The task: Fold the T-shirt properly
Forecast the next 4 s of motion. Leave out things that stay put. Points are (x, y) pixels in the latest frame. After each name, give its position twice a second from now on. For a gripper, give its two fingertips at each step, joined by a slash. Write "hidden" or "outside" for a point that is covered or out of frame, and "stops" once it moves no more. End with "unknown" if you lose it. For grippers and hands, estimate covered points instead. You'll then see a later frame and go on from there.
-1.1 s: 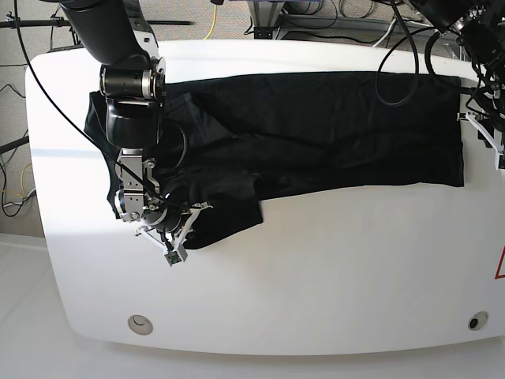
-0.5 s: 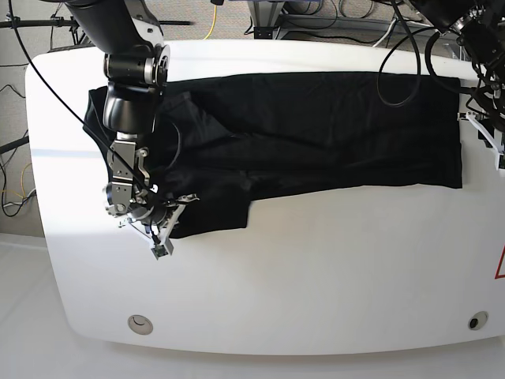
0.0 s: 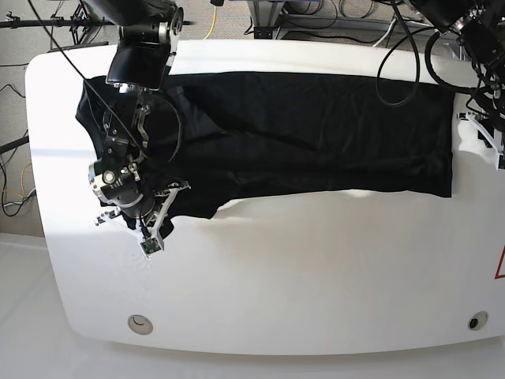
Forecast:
robot's left gripper: (501, 149)/(490, 148) (501, 149)/(490, 148) (501, 149)/(490, 148) (497, 151)/(486, 149) (502, 141)/(491, 140) (503, 131)/(492, 130) (502, 134)/(491, 133) (502, 152)/(491, 151) outside/(494, 164)
robot's right gripper: (159, 222)/(157, 222) (149, 195)/(147, 195) (144, 156)/(142, 156) (137, 153)/(135, 154) (137, 155)/(136, 155) (159, 142)/(115, 154) (158, 161)/(113, 172) (151, 166)/(104, 178) (151, 165)/(104, 177)

